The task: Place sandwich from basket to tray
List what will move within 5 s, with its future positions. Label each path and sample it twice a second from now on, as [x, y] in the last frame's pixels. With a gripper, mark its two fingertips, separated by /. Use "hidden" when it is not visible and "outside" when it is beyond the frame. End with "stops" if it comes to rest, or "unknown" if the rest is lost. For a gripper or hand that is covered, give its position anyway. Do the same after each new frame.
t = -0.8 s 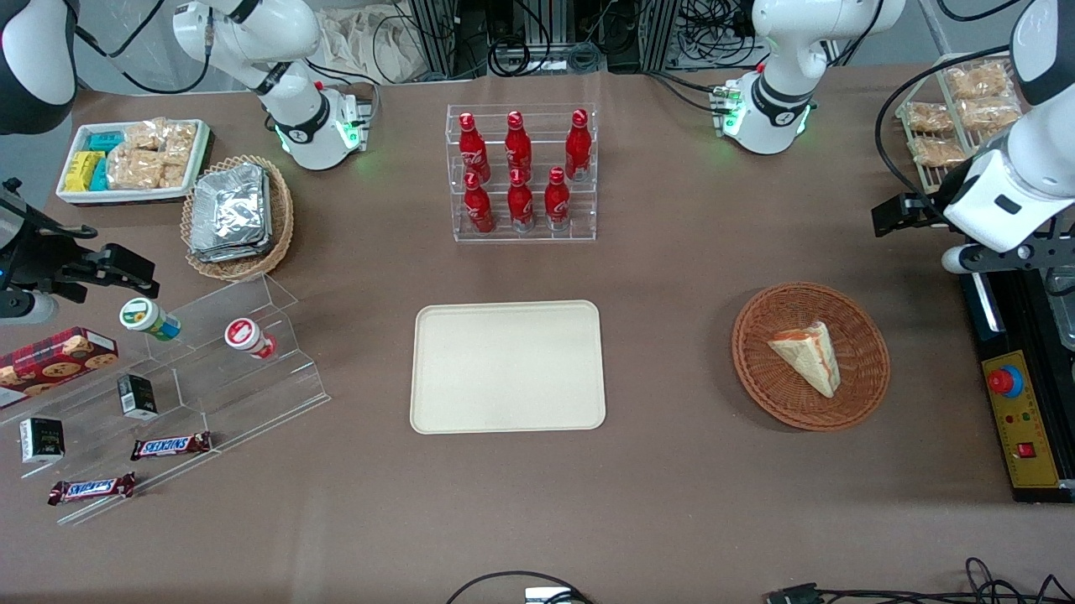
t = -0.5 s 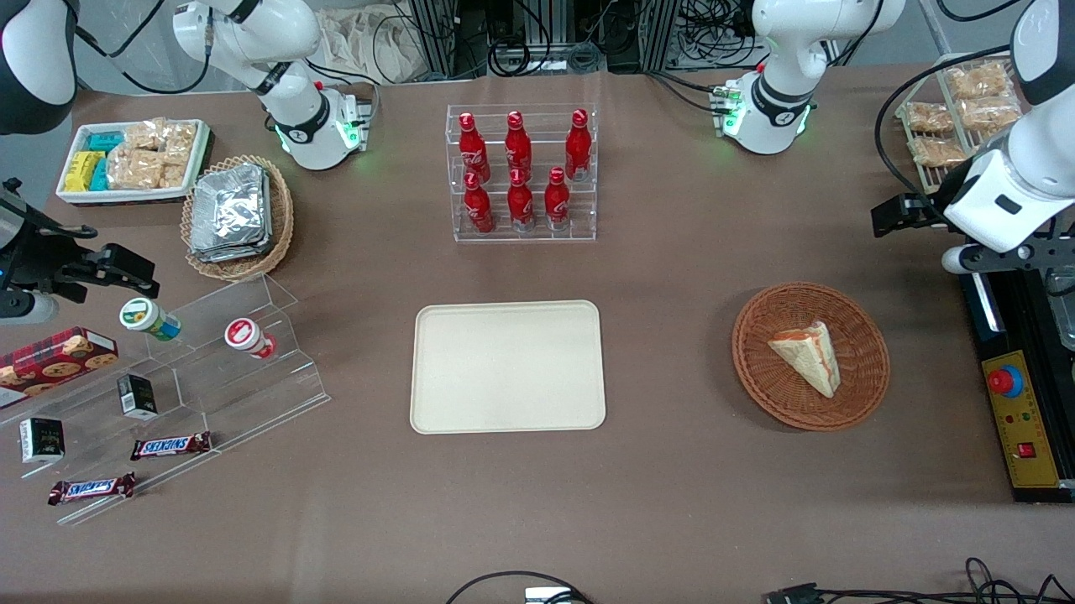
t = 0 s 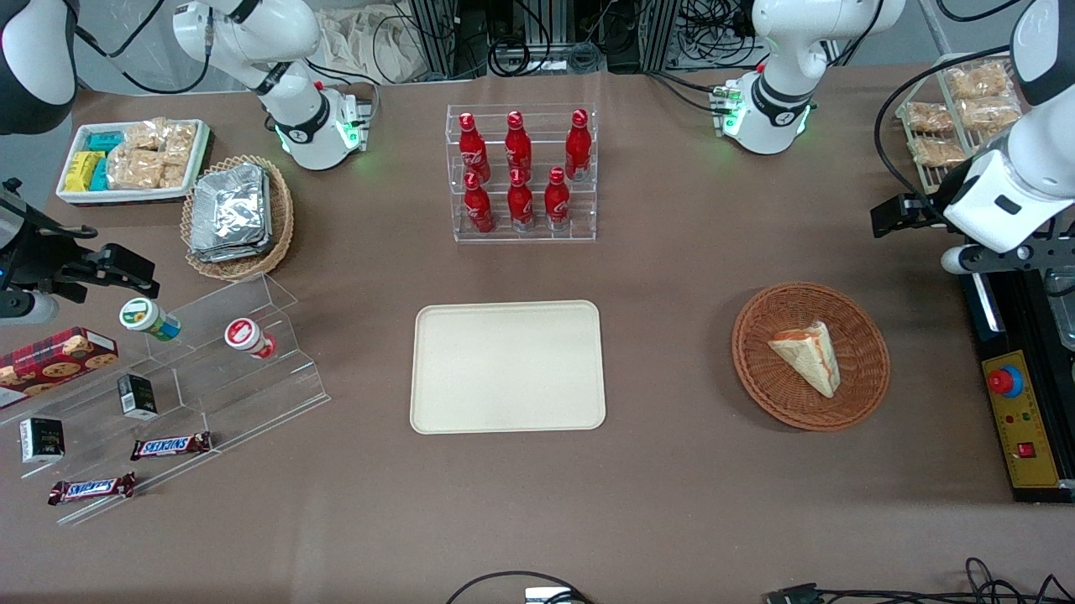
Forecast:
triangular sandwich: [808, 356] [808, 356] [808, 356] [808, 356] [808, 356] [808, 356] [806, 351] [759, 345] [709, 344] hidden hidden
gripper: [878, 231]/[945, 225] [878, 233]/[945, 226] [848, 283]/[904, 264] [831, 340]/[873, 316] [806, 359]/[842, 333] [798, 361]/[831, 336] [800, 357]/[814, 348] [779, 335]/[790, 334] [657, 336]/[668, 336] [589, 344]/[599, 344] [577, 347]/[586, 348]

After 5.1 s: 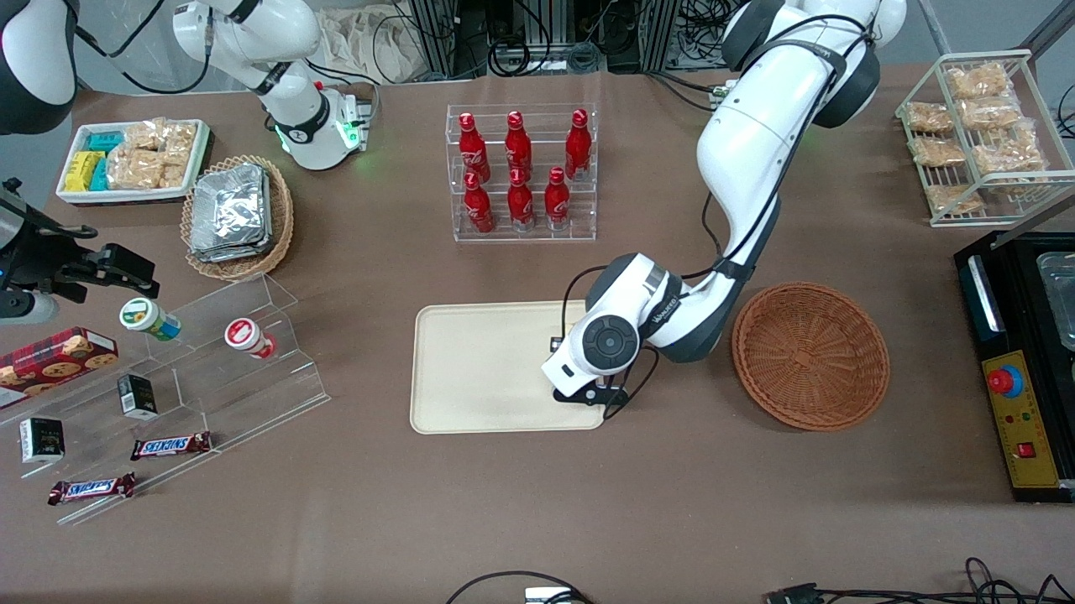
gripper: [579, 348]/[586, 348] [566, 350]/[601, 352] [603, 352]/[656, 350] [736, 294]/[799, 285] [850, 250]/[917, 243] [872, 235]/[938, 230] [869, 235]/[936, 230] [874, 243]/[940, 238] stops

